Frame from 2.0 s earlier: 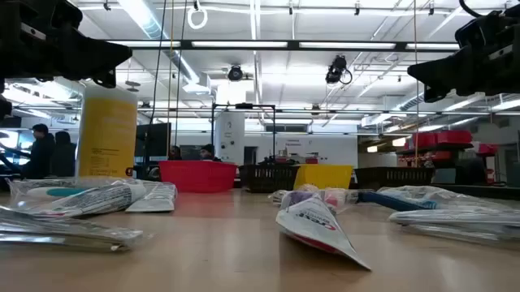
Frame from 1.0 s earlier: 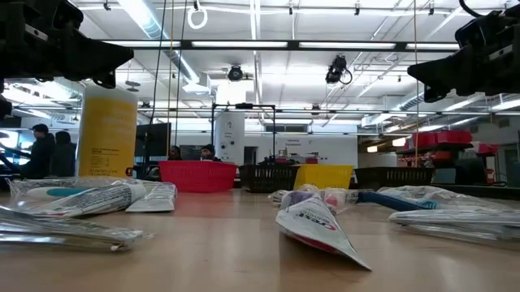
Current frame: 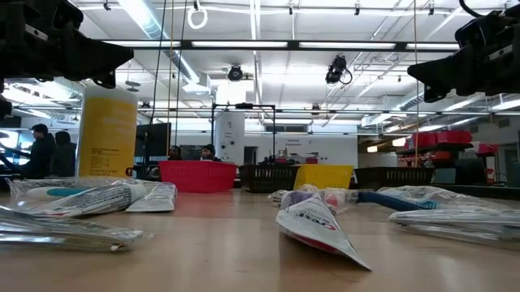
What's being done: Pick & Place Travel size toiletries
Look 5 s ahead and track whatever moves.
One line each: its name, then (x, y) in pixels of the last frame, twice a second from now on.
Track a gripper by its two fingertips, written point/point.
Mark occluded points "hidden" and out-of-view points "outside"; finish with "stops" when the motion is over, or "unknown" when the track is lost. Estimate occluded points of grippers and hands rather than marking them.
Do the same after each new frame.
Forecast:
wrapped teal and white toothbrush: (81, 192) (81, 192) (81, 192) (81, 192) (81, 192) (81, 192) (82, 192) (92, 186) (138, 156) (180, 128) (201, 135)
robot's left gripper: (133, 54)/(131, 53) (132, 52)/(130, 50) (136, 37)/(132, 32) (149, 42)/(144, 31) (174, 84)/(175, 77) (144, 139)/(148, 133) (126, 183)/(132, 182) (128, 196)/(130, 196) (157, 174)/(158, 174) (214, 112)/(214, 112) (229, 131)/(230, 131)
robot's right gripper: (409, 72)/(409, 72) (409, 72)/(409, 72) (409, 71)/(409, 71) (396, 71)/(396, 72) (395, 64)/(393, 67) (385, 72)/(380, 85) (382, 88)/(377, 101) stops

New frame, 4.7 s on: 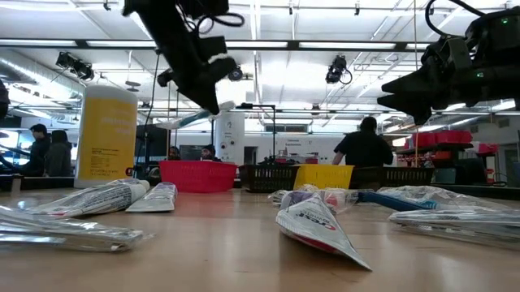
wrapped teal and white toothbrush: (195, 117) (206, 148) (211, 157) (214, 161) (217, 165) stops
robot's left gripper: (216, 113)/(217, 113) (223, 148)/(224, 148) (218, 161)/(222, 162) (212, 161)/(219, 163) (220, 108)/(226, 108) (221, 85)/(224, 83) (213, 66)/(207, 50) (115, 115)/(86, 95) (72, 173)/(23, 162) (54, 201)/(7, 200) (41, 236)/outside
robot's right gripper: (381, 89)/(377, 102) (381, 90)/(377, 103) (382, 97)/(378, 111) (382, 97)/(378, 111) (382, 99)/(378, 113) (384, 101)/(378, 116) stops

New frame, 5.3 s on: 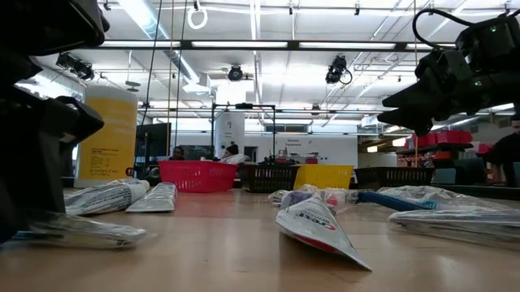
long clear plastic packet: (70, 230) (129, 211) (240, 166) (262, 146) hidden hidden hidden hidden hidden hidden hidden
white toothpaste tube: (96, 200) (105, 198) (119, 196) stops
robot's left gripper: (51, 236)/(3, 246) (103, 221)/(90, 225) (261, 151)/(266, 150) (271, 137)/(276, 138) (262, 156)/(266, 157) (261, 174)/(265, 174) (257, 175)/(263, 177) (255, 150)/(264, 151) (219, 140)/(225, 140) (209, 155)/(214, 154) (225, 145)/(230, 144)
robot's right gripper: (382, 104)/(377, 119) (382, 104)/(377, 119) (382, 104)/(377, 119) (382, 105)/(377, 119) (380, 106)/(377, 120) (380, 114)/(377, 126) (380, 114)/(377, 127) (380, 115)/(377, 128) (383, 123)/(380, 135) (383, 90)/(374, 107) (378, 85)/(367, 103)

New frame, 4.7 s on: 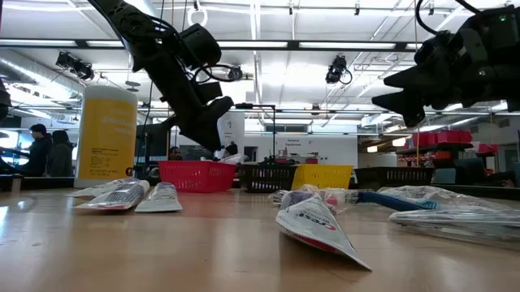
robot's left gripper: (217, 149)/(221, 149) (229, 143)/(234, 141) (257, 108)/(261, 106) (257, 103)/(261, 100) (246, 91)/(249, 86) (238, 94)/(242, 88) (238, 94)/(242, 88) (238, 94)/(242, 88) stops
robot's right gripper: (383, 84)/(372, 103) (370, 86)/(359, 104) (349, 87)/(338, 105) (343, 113)/(331, 128) (366, 115)/(352, 136) (387, 163)/(377, 178) (390, 174)/(383, 187) (379, 174)/(376, 188) (375, 185)/(373, 194) (357, 188)/(361, 194) (358, 178)/(364, 181)

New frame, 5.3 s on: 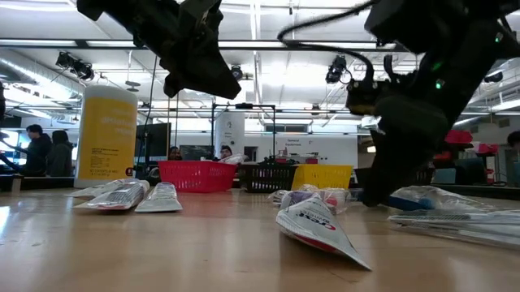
blue razor: (389, 201) (391, 200) (365, 175) (339, 150) (319, 141) (318, 161) hidden hidden hidden hidden hidden
robot's left gripper: (236, 97)/(239, 91) (236, 97)/(240, 91) (236, 97)/(239, 91) (218, 112)/(223, 109) (218, 105)/(224, 102) (218, 107)/(223, 104) (208, 118)/(213, 116) (210, 110)/(216, 109) (196, 145)/(202, 144) (220, 111)/(226, 109) (217, 120)/(223, 117)
robot's right gripper: (365, 204)/(372, 203) (364, 207)/(368, 205) (352, 197)/(355, 196) (330, 163)/(332, 164) (306, 128)/(308, 129) (307, 170)/(309, 170) (305, 173)/(312, 174) (297, 119)/(302, 123) (302, 107)/(304, 113) (318, 104)/(314, 114) (362, 103)/(349, 118)

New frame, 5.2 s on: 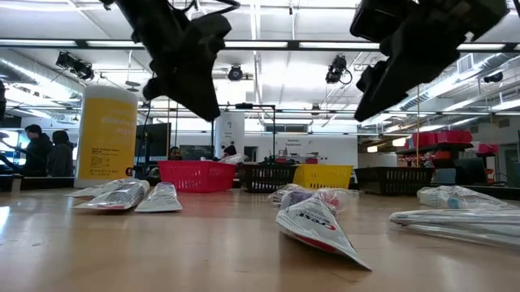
robot's left gripper: (212, 119)/(218, 116) (196, 119)/(202, 111) (195, 118)/(203, 108) (195, 117)/(203, 107) (198, 115)/(203, 108) (204, 112)/(208, 108) (217, 98)/(221, 89) (160, 137)/(172, 130) (126, 171)/(141, 168) (98, 176)/(116, 175) (105, 178)/(124, 175)
robot's right gripper: (376, 104)/(360, 120) (384, 105)/(359, 124) (377, 97)/(350, 112) (387, 107)/(358, 119) (448, 164)/(422, 170) (477, 148)/(433, 156) (468, 69)/(394, 103) (464, 119)/(403, 139) (440, 87)/(409, 98) (441, 82)/(418, 88) (429, 80)/(412, 87)

